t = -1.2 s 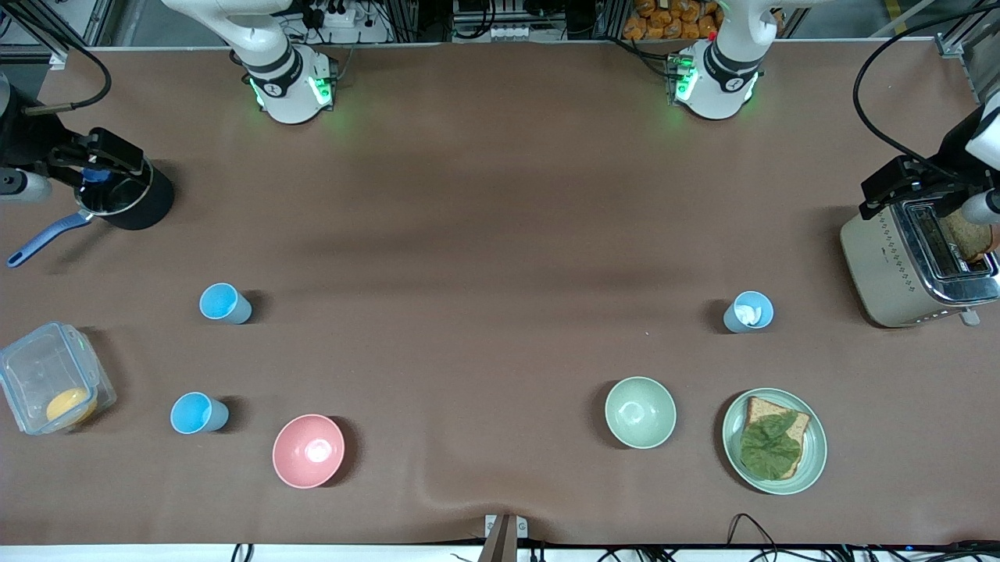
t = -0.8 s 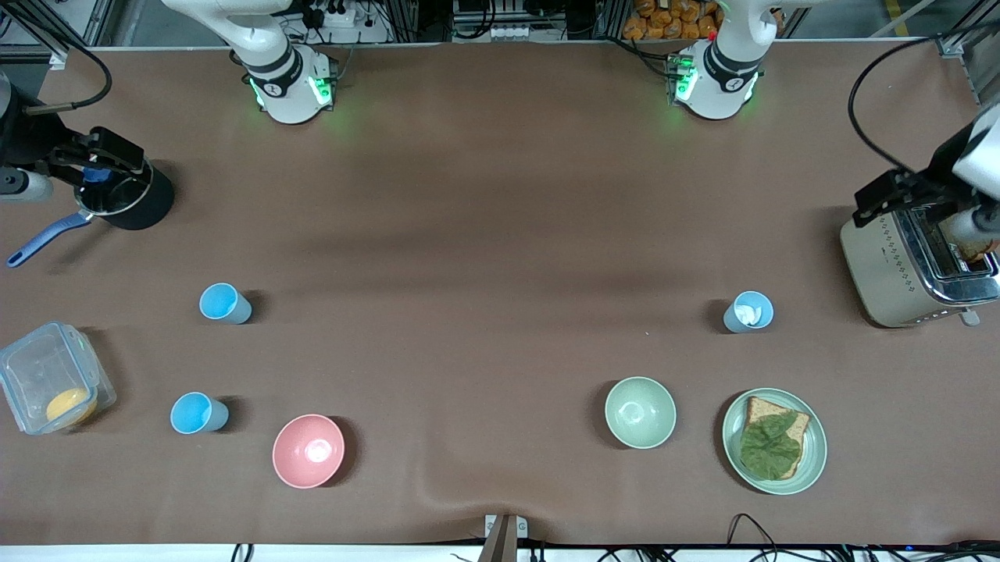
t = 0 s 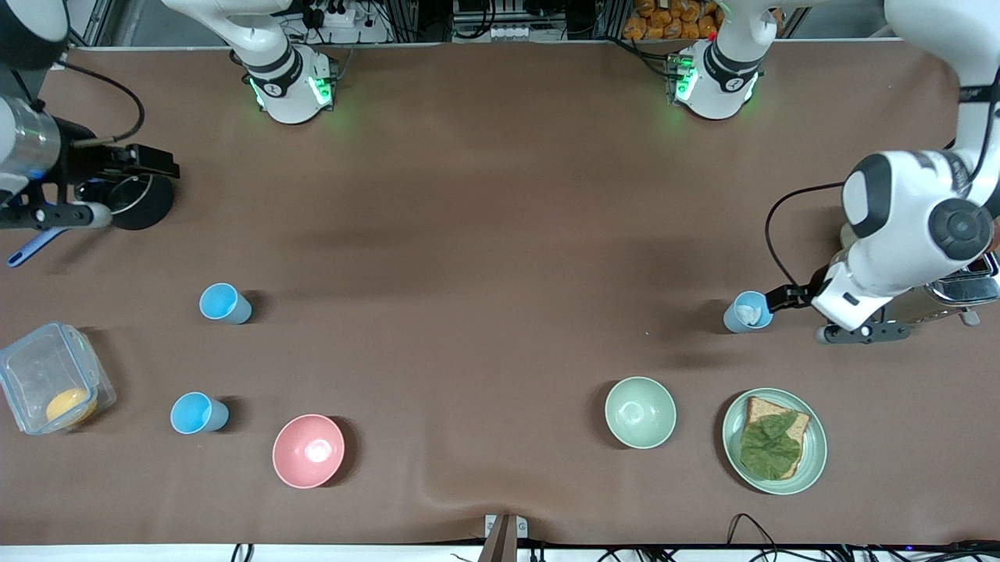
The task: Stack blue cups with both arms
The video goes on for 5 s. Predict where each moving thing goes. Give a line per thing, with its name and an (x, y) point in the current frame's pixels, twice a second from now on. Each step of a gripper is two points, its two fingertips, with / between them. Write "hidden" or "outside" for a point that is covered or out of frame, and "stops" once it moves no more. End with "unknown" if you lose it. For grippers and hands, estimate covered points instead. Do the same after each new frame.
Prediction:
pale blue cup with white contents: (748, 312) (750, 310) (752, 308) (752, 308) (752, 308) (751, 308) (750, 309) (674, 309) (552, 279) (501, 267) (491, 264)
robot's left gripper: (772, 310)/(819, 307) (746, 322)/(788, 320) (747, 319)/(777, 318) (753, 320)/(786, 318) (753, 313)/(786, 311) (758, 309)/(787, 308) (770, 308)/(771, 308) (706, 315)/(707, 315) (562, 273)/(563, 272) (509, 259)/(510, 259) (495, 265)/(515, 260)
robot's right gripper: (120, 175)/(177, 172) (127, 183)/(177, 185) (162, 251)/(205, 254) (169, 292)/(209, 292) (178, 305)/(217, 306) (209, 305)/(219, 305) (217, 302)/(219, 302) (218, 301)/(220, 301) (220, 300)/(222, 300) (226, 297)/(228, 297) (231, 296)/(233, 297)

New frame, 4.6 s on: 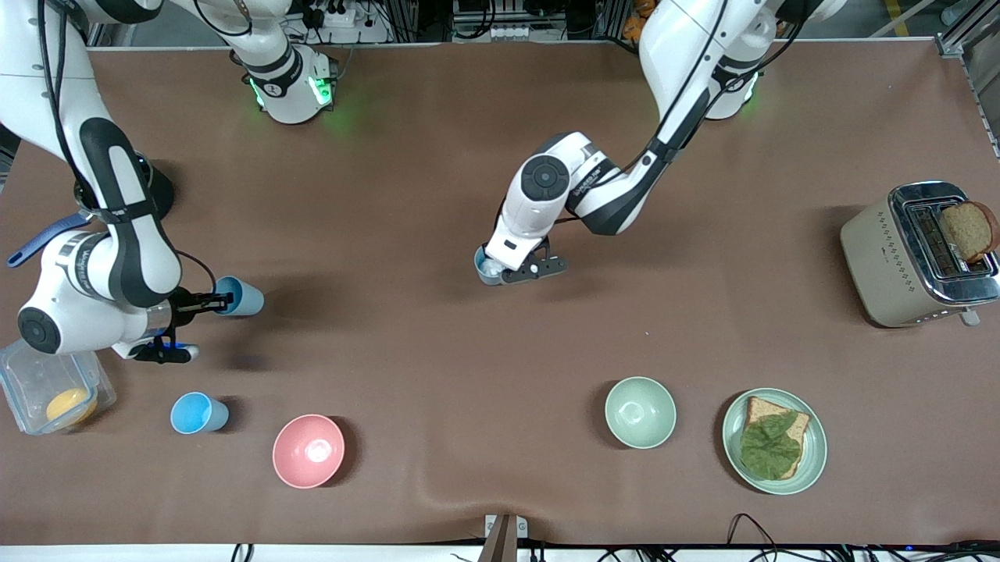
blue cup: (239, 297) (247, 296) (311, 286) (380, 272) (455, 244) (480, 245) (489, 254) stops
robot's left gripper: (506, 258)/(507, 258) (496, 269)/(522, 262) (560, 273)/(610, 260) (700, 284)/(755, 272) (746, 272)/(803, 259) (772, 242)/(832, 227) (810, 236)/(871, 221) (829, 238)/(890, 223) (843, 235)/(904, 218) stops
robot's right gripper: (227, 297)/(229, 297) (232, 296)/(234, 296) (282, 290)/(284, 290) (374, 262)/(376, 263) (449, 238)/(451, 240) (472, 239)/(474, 241) (473, 245)/(477, 248) (414, 243)/(443, 259) (240, 247)/(289, 253) (110, 219)/(174, 211) (90, 214)/(157, 205)

